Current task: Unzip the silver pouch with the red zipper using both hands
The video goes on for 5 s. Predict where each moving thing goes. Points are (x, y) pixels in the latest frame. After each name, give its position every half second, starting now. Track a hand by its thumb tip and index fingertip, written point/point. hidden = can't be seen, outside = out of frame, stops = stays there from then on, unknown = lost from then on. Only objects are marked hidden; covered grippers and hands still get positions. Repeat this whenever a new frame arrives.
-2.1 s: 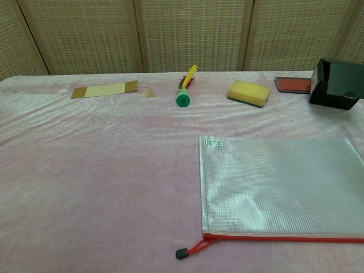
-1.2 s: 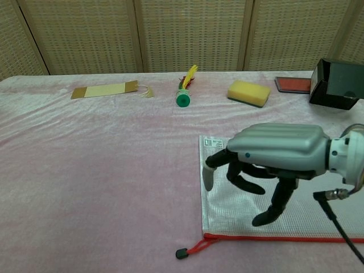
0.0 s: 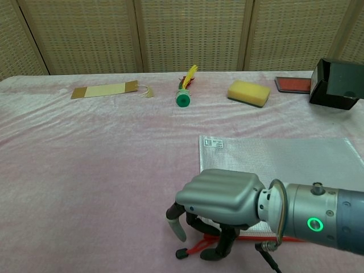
silver mesh pouch with red zipper: (291, 188) (291, 188) (291, 188) (291, 188) (288, 186) (278, 178) (255, 164) (241, 161) (237, 157) (234, 154) (233, 154)
left robot hand: outside outside outside outside outside outside outside outside (40, 123)/(64, 90) (79, 133)/(100, 107) (103, 116)/(120, 94)
right robot hand: (201, 255)/(184, 240) (200, 254)/(187, 242) (199, 250)/(192, 243) (195, 245)/(191, 243) (189, 222)/(186, 221) (171, 157)/(168, 156) (148, 96)/(145, 95) (140, 83)/(138, 82) (139, 74)/(136, 73) (137, 63)/(134, 61) (137, 66)/(135, 64)

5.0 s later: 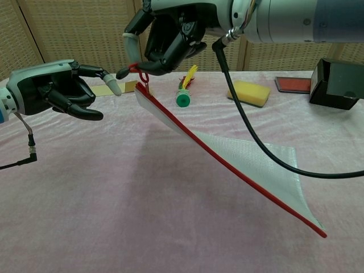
silver mesh pouch with red zipper: (233, 155) (230, 149) (227, 150) (227, 150) (227, 150) (229, 152) (229, 147) (230, 136) (223, 114) (203, 91) (187, 69)
left robot hand: (102, 117)/(119, 94) (115, 104)/(130, 85) (119, 86)/(133, 71) (115, 92)/(135, 72) (132, 96)/(146, 77) (141, 94)/(147, 80) (146, 89)/(148, 80) (148, 76)/(147, 68) (147, 45)/(146, 38) (139, 20)/(138, 14) (126, 4)/(126, 3)
right robot hand: (138, 67)/(135, 65) (136, 52)/(133, 50) (140, 54)/(138, 52) (142, 54)/(139, 52) (141, 50)/(138, 49) (144, 50)/(141, 48) (147, 47)/(144, 45) (154, 43)/(151, 42) (176, 52)/(172, 51) (198, 59)/(194, 59) (217, 70)/(213, 69)

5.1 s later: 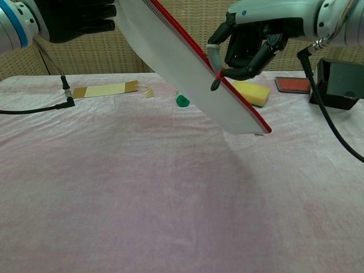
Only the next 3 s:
silver mesh pouch with red zipper: (183, 64) (174, 47) (167, 35) (160, 30) (145, 42) (101, 104) (86, 135)
right robot hand: (222, 73)/(218, 72) (234, 85)/(231, 84) (248, 94)/(244, 93) (254, 97)/(251, 96) (260, 99)/(248, 86) (283, 100)/(239, 40) outside

